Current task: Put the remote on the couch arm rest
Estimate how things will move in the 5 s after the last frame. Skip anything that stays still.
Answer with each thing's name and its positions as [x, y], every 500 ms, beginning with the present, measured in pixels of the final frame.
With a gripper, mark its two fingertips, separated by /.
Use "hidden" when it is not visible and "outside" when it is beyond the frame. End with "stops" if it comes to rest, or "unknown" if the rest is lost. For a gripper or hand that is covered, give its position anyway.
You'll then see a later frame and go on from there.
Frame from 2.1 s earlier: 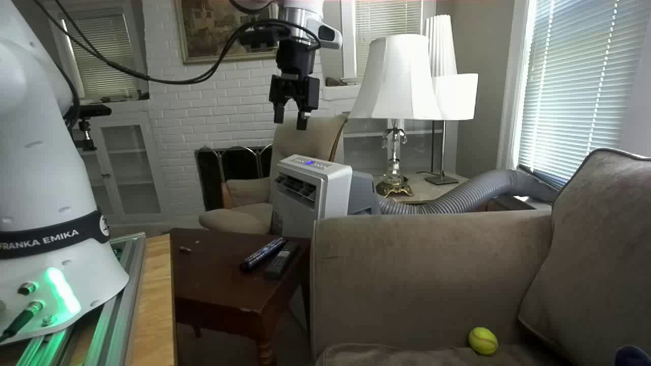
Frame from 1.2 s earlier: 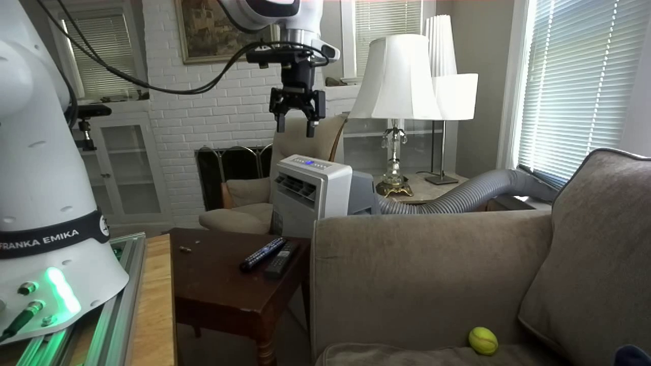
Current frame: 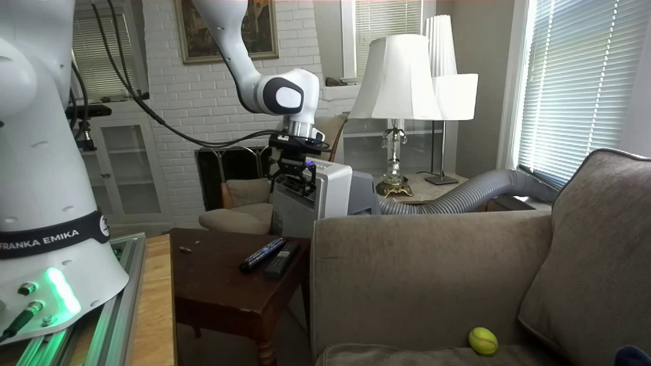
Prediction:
gripper: [302, 197]/[274, 193] [302, 200]/[274, 196] [291, 227]/[263, 224] [289, 247]/[261, 247] [287, 247]/[260, 250] [288, 248]/[263, 249] [293, 254]/[271, 251] [293, 261]/[273, 258] [292, 262]/[279, 260] [293, 251]/[280, 249] [281, 225]/[267, 224]

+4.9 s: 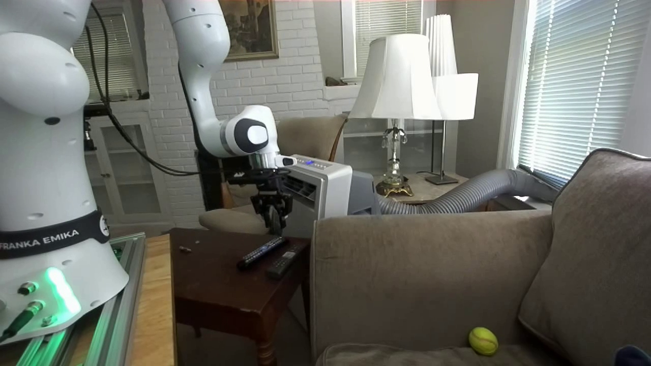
dark grey remote: [286, 260] [286, 260] [286, 260] [286, 260] [286, 260] [285, 260] [284, 260] [282, 260] [280, 253] [275, 235] [295, 195]
gripper: [283, 227]/[270, 226] [271, 219]/[257, 219] [272, 221]/[257, 220] [285, 230]/[261, 229] [292, 251]/[269, 249] [295, 258]/[274, 255] [303, 255]/[283, 252] [301, 256]/[289, 254] [301, 253]/[288, 252] [293, 236]/[281, 235] [314, 191]/[300, 193]

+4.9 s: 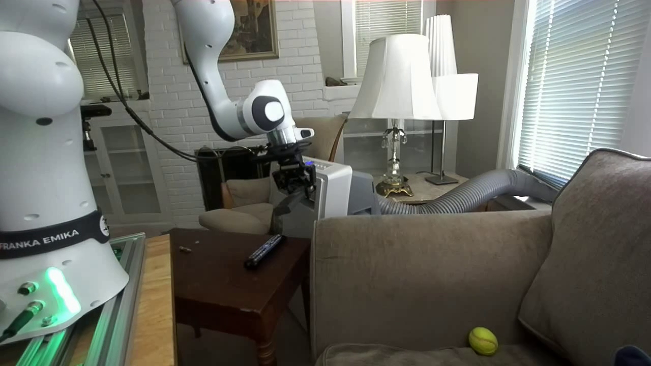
dark grey remote: [290, 200] [329, 162] [343, 162] [383, 168] [394, 186] [385, 203] [382, 209] [385, 207] [388, 206] [395, 207] [392, 209]
gripper: [309, 197]/[295, 199] [349, 161]/[334, 165] [360, 159]/[345, 164] [400, 161]/[383, 166] [405, 190]/[388, 191] [391, 208]/[374, 206] [387, 215]/[371, 213] [401, 206]/[385, 204] [410, 204]/[396, 202] [418, 209]/[409, 206] [407, 214]/[405, 212]

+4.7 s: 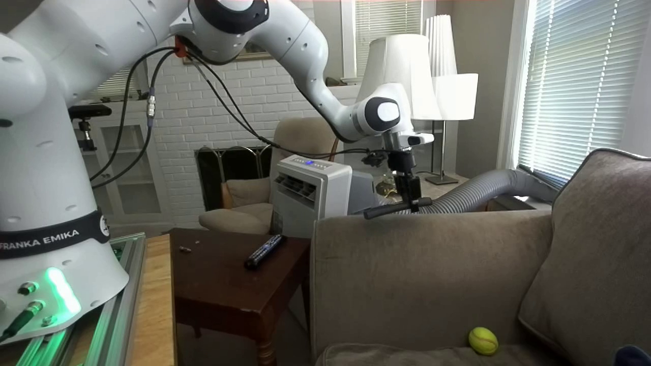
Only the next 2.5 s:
dark grey remote: [398, 207] [388, 210] [378, 212] [379, 213] [386, 218] [386, 218]
gripper: [416, 211]/[409, 209] [397, 215]/[398, 214] [386, 218]/[389, 217] [393, 221]/[392, 218] [405, 219]/[399, 216] [427, 184]/[422, 185]

